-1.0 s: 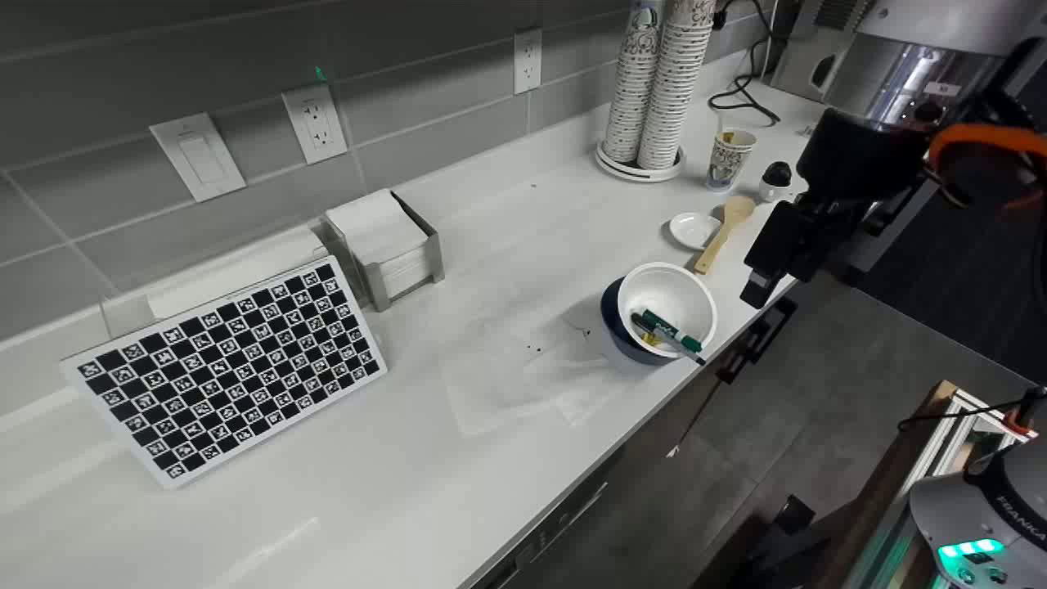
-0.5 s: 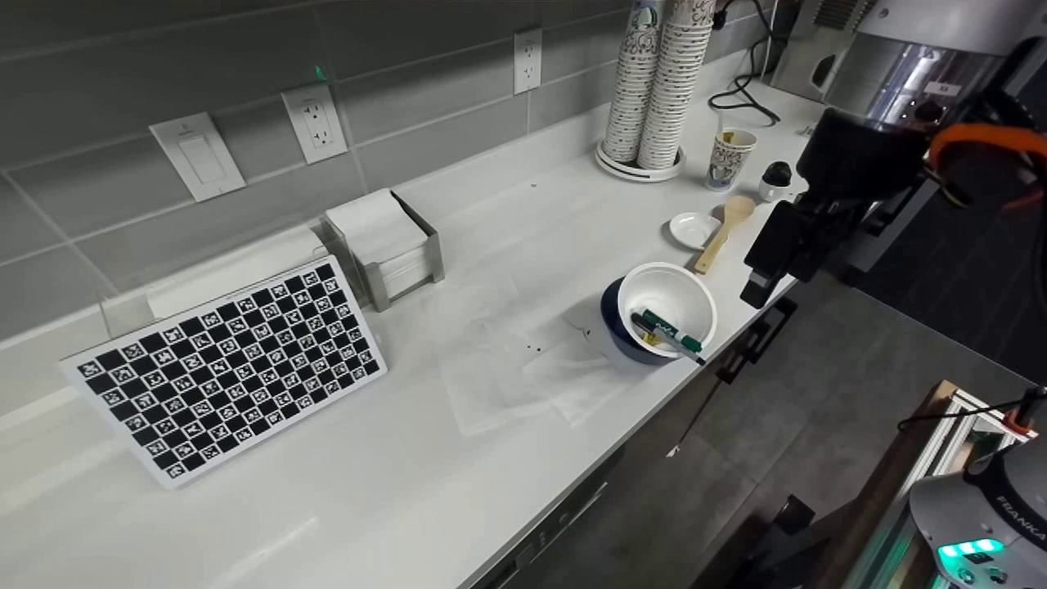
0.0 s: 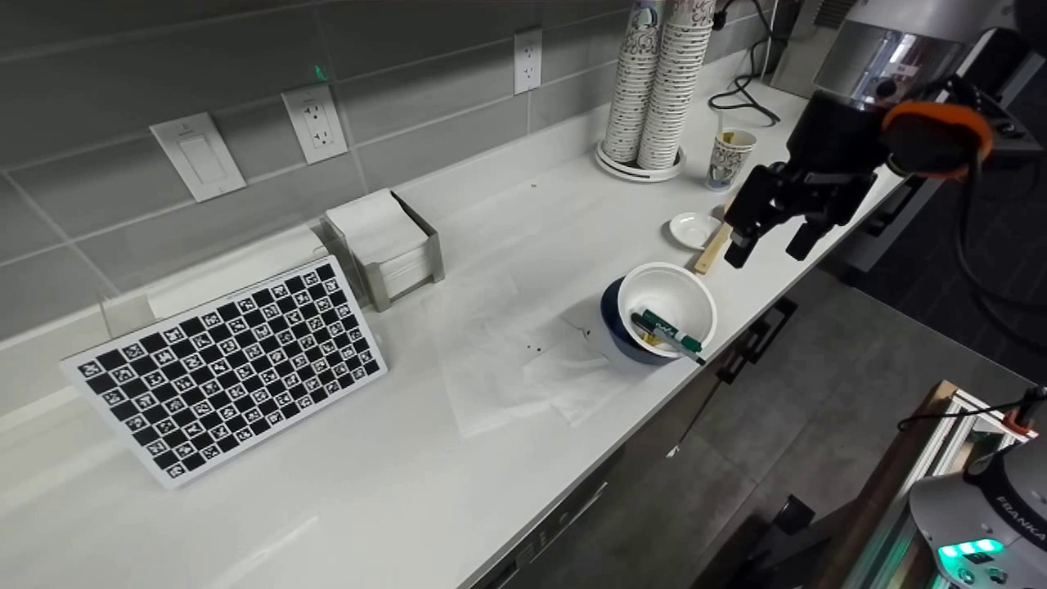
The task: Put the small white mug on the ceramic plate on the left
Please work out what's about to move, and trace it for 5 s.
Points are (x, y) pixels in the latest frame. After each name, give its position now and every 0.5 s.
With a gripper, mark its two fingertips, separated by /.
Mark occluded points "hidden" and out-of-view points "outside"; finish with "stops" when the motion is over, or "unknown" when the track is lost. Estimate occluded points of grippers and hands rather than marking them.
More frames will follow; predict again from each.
gripper: (792, 254)/(735, 262) (773, 210)/(717, 196) (760, 201)/(705, 183) (762, 201)/(706, 182) (797, 195)/(747, 182) (803, 211)/(758, 198) (796, 209)/(756, 191) (790, 206)/(754, 190) (777, 199)/(748, 188) (777, 200)/(756, 193) (770, 194)/(765, 193)

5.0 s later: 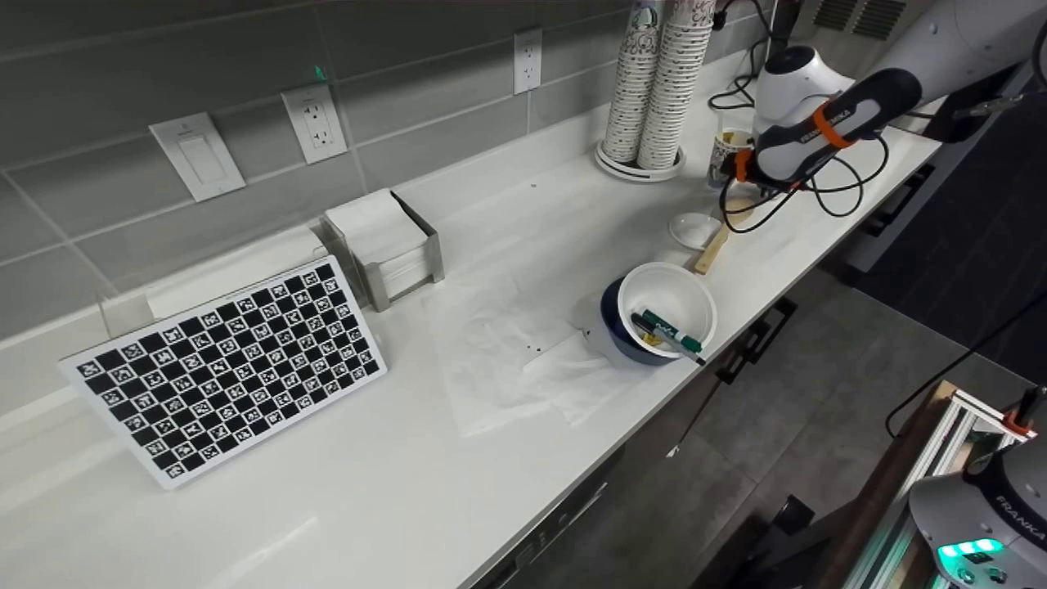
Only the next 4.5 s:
small white mug: hidden hidden (770, 168) (751, 175) (736, 186) (724, 197) (710, 214) (701, 220) stops
gripper: (770, 194)/(765, 193) (771, 185)/(767, 184) (780, 180)/(775, 178) (745, 190)/(739, 188) (742, 197)/(736, 195) (724, 203)/(719, 202) (713, 220)/(707, 219) (701, 227)/(696, 225) (697, 231)/(692, 229) (711, 229)/(683, 221)

